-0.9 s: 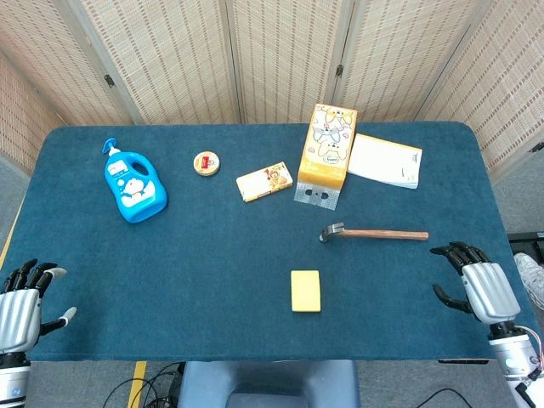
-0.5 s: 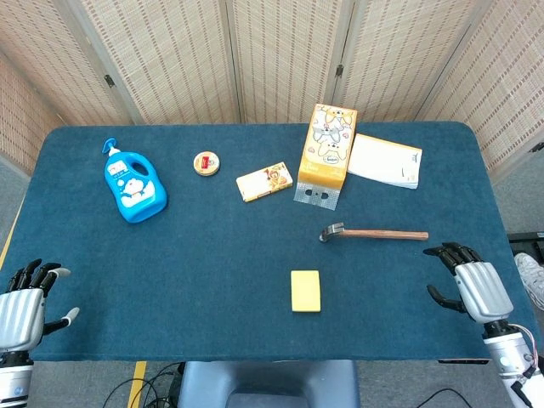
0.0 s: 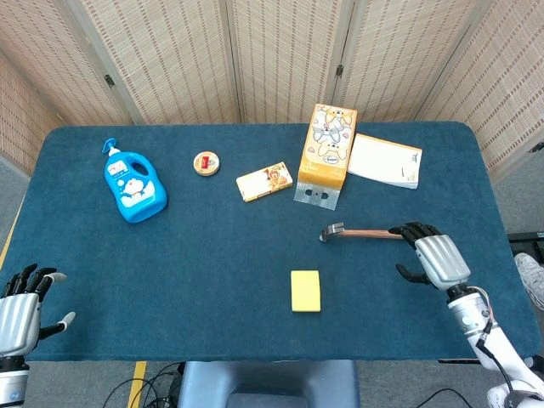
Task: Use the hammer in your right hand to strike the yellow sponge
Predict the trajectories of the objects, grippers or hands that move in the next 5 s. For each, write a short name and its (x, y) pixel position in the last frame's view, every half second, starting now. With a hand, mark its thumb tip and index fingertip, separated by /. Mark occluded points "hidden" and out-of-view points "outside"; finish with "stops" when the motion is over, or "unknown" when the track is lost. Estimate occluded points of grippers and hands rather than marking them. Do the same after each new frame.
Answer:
claw hammer with wooden handle: (371, 234) (371, 234) (371, 234) (371, 234) (371, 234) (371, 233) (372, 227) (373, 224) (363, 235) (358, 253) (356, 257)
left robot hand: (74, 314)/(65, 277) (72, 316)/(63, 279) (69, 318)/(60, 281) (65, 319)/(57, 283) (64, 320)/(55, 284) (63, 320)/(54, 284) (63, 322)/(54, 285) stops
right robot hand: (397, 265)/(388, 230) (373, 246)/(363, 218) (356, 239)/(345, 220) (350, 240)/(341, 222) (348, 239)/(341, 223) (348, 238)/(343, 223) (349, 233)/(343, 219) (348, 229)/(341, 216) (338, 245)/(329, 233) (332, 269)/(320, 259) (329, 274)/(318, 266)

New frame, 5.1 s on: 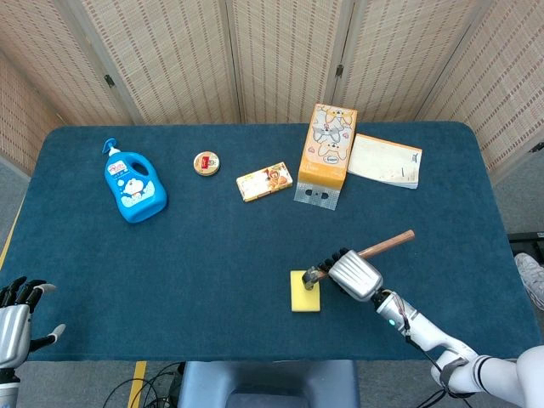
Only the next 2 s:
claw hammer with wooden handle: (355, 258) (353, 257) (355, 247) (350, 247) (348, 247)
right robot hand: (329, 275)/(318, 267) (326, 274)/(315, 264) (328, 261)/(317, 250) (330, 249)/(317, 220) (348, 245)/(335, 205)

